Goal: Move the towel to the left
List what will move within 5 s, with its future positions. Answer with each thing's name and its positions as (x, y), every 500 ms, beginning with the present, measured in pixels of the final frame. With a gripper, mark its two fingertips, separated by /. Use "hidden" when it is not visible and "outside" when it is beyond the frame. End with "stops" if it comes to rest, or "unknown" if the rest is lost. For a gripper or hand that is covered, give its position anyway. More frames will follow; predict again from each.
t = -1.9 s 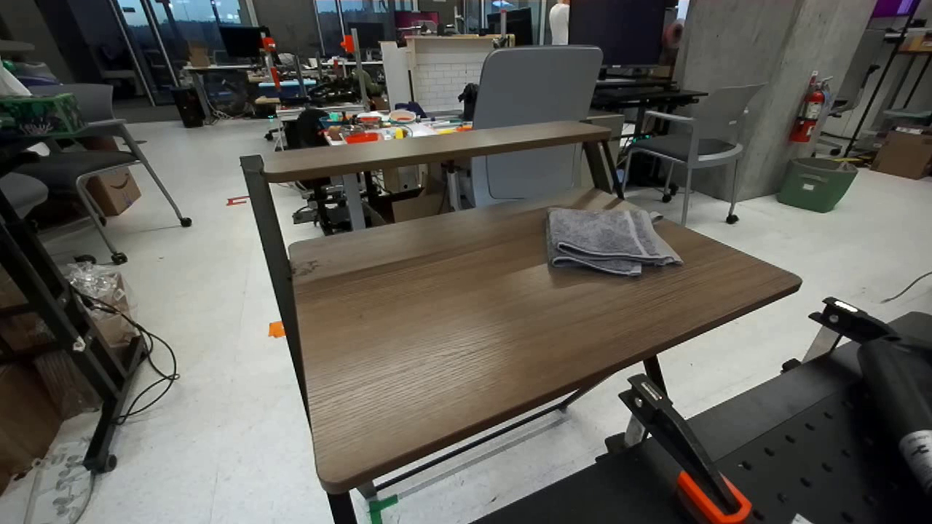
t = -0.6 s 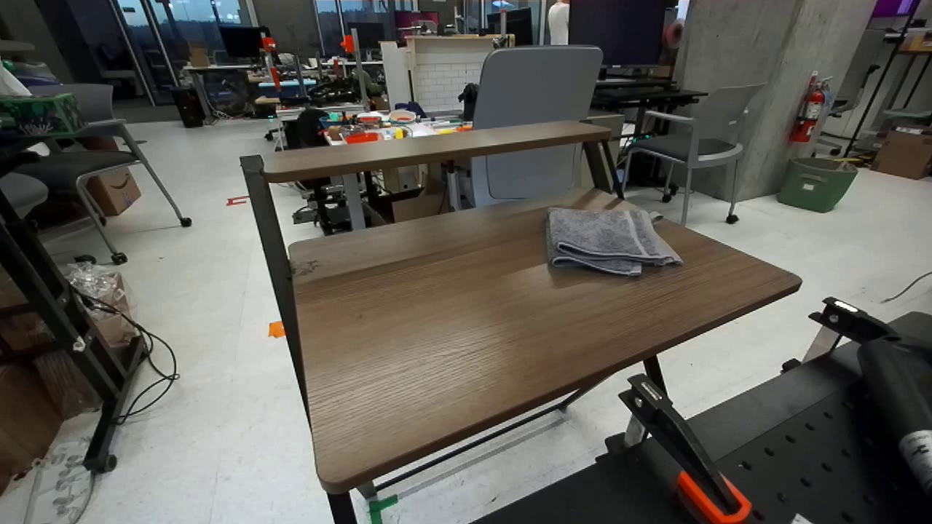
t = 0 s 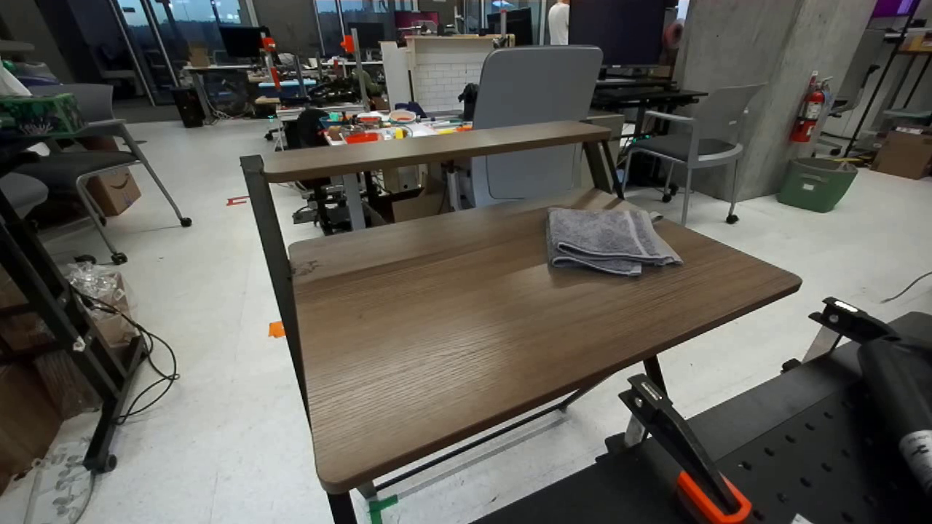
gripper: outside outside outside (801, 27)/(710, 31) (758, 84)/(675, 91) (735, 130)/(659, 138) (729, 163)/(657, 170) (715, 203)/(646, 209) (693, 228)/(629, 234) (676, 246)/(614, 252) (661, 261)/(600, 270)

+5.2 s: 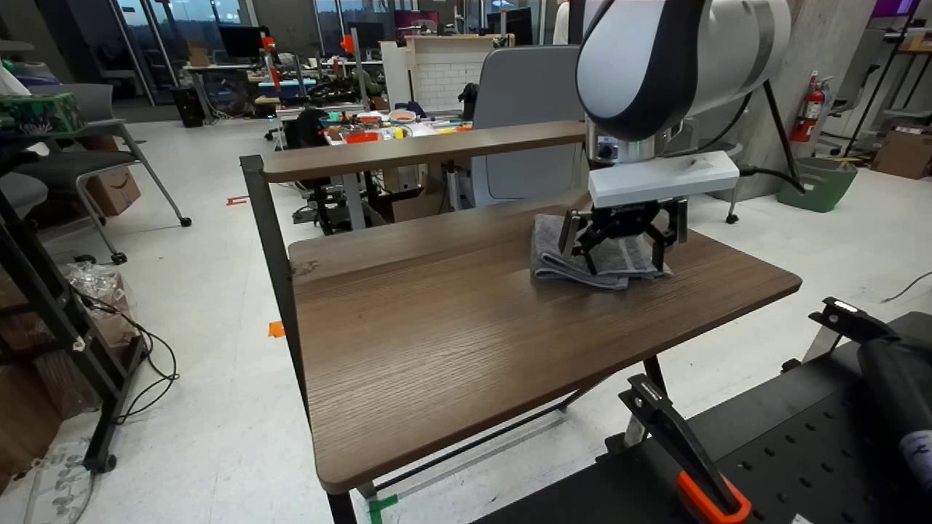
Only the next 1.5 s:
folded gray towel: (593, 250) (559, 269) (523, 280) (486, 291)
gripper: (655, 268)/(593, 278) (623, 290)/(561, 308) (572, 308)/(508, 333) (548, 284)/(481, 307)

